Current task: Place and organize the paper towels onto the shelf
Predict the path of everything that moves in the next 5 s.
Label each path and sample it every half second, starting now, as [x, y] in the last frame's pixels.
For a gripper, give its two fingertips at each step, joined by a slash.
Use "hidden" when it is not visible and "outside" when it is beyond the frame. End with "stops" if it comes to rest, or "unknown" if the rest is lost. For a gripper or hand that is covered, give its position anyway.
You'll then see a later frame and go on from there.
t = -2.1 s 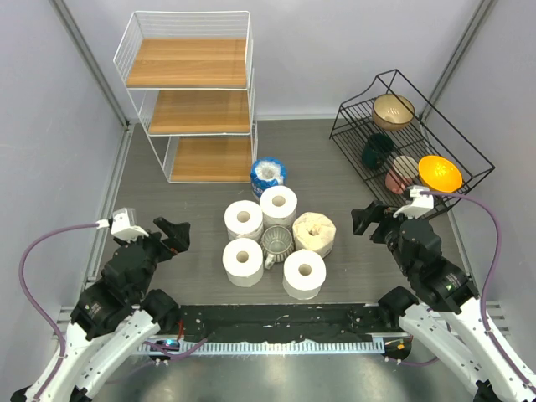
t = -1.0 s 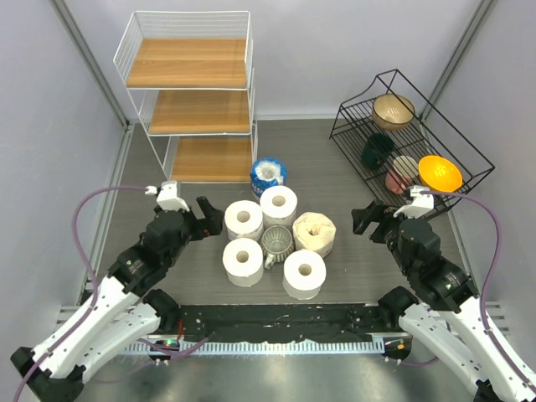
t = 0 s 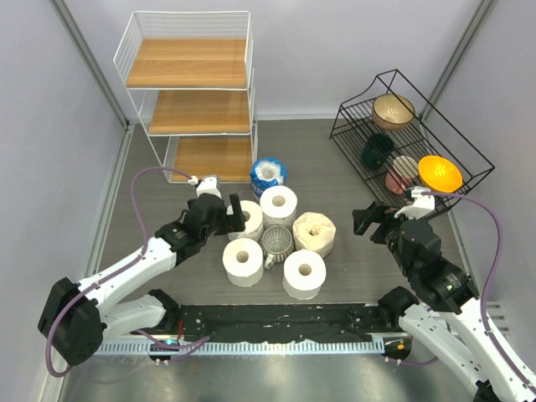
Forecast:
patterned paper towel roll: [244, 222] [244, 222] [236, 219] [208, 157] [188, 96] [152, 48] [154, 42] [157, 40] [157, 42] [154, 41] [152, 41]
robot's left gripper: [215, 220]/[243, 217] [222, 218]/[242, 216] [220, 212]/[231, 211] [187, 154]/[200, 152] [161, 94]/[177, 92] [129, 49]/[144, 44] [132, 42]/[143, 35] [133, 44]/[143, 36] [134, 46]/[144, 38] [131, 45]/[141, 37] [122, 48]/[138, 35]

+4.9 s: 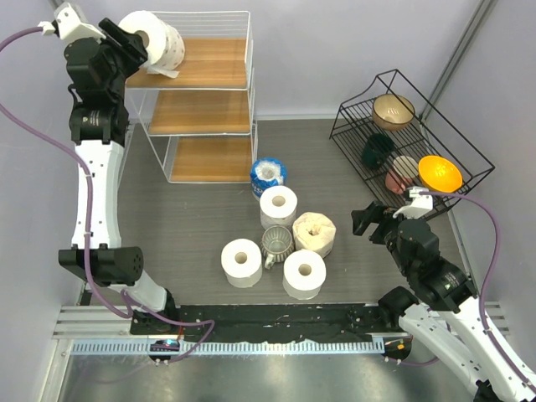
patterned paper towel roll: [152, 41] [153, 40] [162, 34] [166, 30] stops
patterned paper towel roll: [278, 208] [278, 208] [278, 208] [278, 208] [278, 208] [278, 208] [278, 208] [278, 208] [277, 207] [270, 193] [246, 143]
robot's left gripper: [123, 47]/[139, 36] [121, 46]/[140, 31] [128, 40]/[146, 24] [137, 71]/[158, 54] [226, 194]/[250, 191] [249, 211]/[277, 210] [253, 198]/[280, 196] [255, 201]/[276, 200] [263, 200]/[274, 200] [253, 185]/[265, 184] [218, 137]/[231, 135]

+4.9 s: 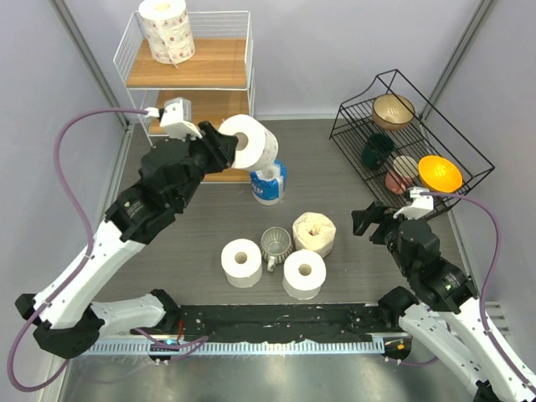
patterned paper towel roll: [248, 143] [230, 135] [226, 110] [211, 76] [204, 38] [206, 27] [209, 29] [210, 34] [214, 37] [215, 34] [218, 29]
robot's left gripper: [223, 140]/[236, 137] [206, 137]/[220, 135] [201, 115]/[215, 113] [193, 78]/[209, 75] [159, 31]/[174, 25] [185, 27]/[199, 22] [187, 29]/[201, 24] [187, 34]/[200, 29] [180, 28]/[202, 17] [181, 21]/[202, 10] [188, 13]/[207, 1]

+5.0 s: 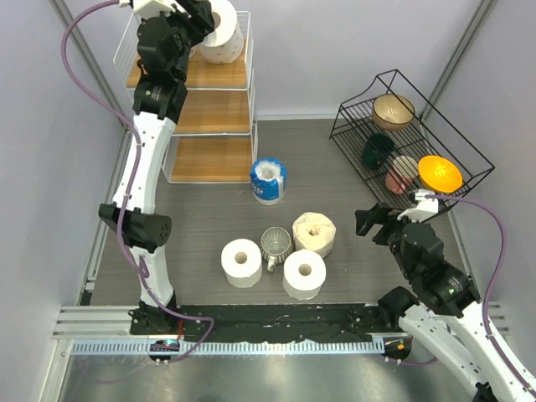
robot's left gripper: [188, 13]/[207, 1] [187, 5]/outside [116, 0]/outside [95, 29]/[133, 20] [101, 12]/[136, 3] [91, 28]/[118, 19] [88, 42]/[114, 33] [101, 94]/[126, 83] [196, 194]/[216, 188] [204, 237]/[227, 232] [205, 256]/[230, 250]
robot's right gripper: [358, 211]/[386, 216] [357, 211]/[386, 216] [354, 205]/[382, 210] [304, 108]/[336, 108] [275, 39]/[311, 36] [267, 26]/[301, 25] [271, 32]/[306, 31] [322, 81]/[359, 84] [332, 205]/[362, 209] [336, 221]/[366, 226] [335, 224]/[364, 229]

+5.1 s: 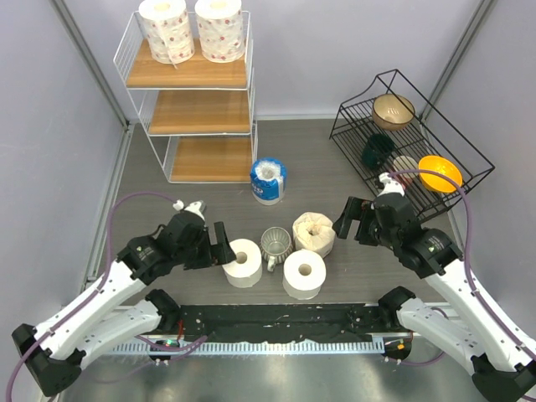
plain white paper towel roll: [241, 263] [241, 263] [242, 263] [244, 261] [226, 184] [197, 136] [194, 115] [207, 109] [220, 108] [228, 105] [228, 105]
robot's left gripper: [208, 261]/[235, 256] [211, 263]/[238, 258] [218, 258]/[240, 254] [227, 258]/[240, 257] [211, 179]/[225, 177] [176, 140]/[189, 134] [173, 120]/[185, 112] [187, 113]/[197, 105] [196, 110]/[209, 100] [195, 106]/[209, 95] [217, 170]/[235, 165]

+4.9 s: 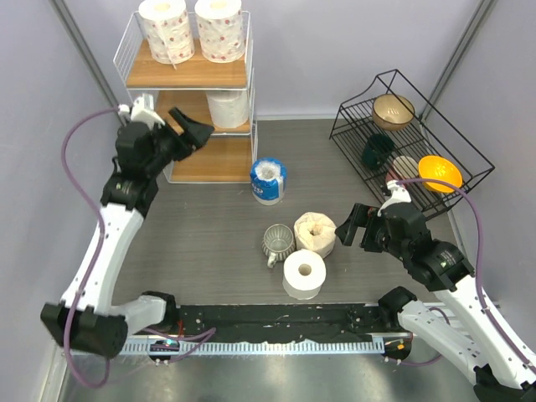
plain white paper towel roll: [304, 275] [304, 275] [304, 275] [304, 275] [302, 275] [282, 249] [233, 186] [186, 140] [188, 118] [185, 115] [184, 108]
robot's left gripper: [196, 138]/[214, 127] [267, 262]/[289, 270] [279, 262]/[304, 268] [277, 261]/[301, 267] [286, 262]/[299, 265] [280, 252]/[293, 256] [199, 182]/[213, 179] [164, 142]/[177, 136] [165, 119]/[177, 112] [162, 117]/[174, 110] [161, 108]/[171, 100]

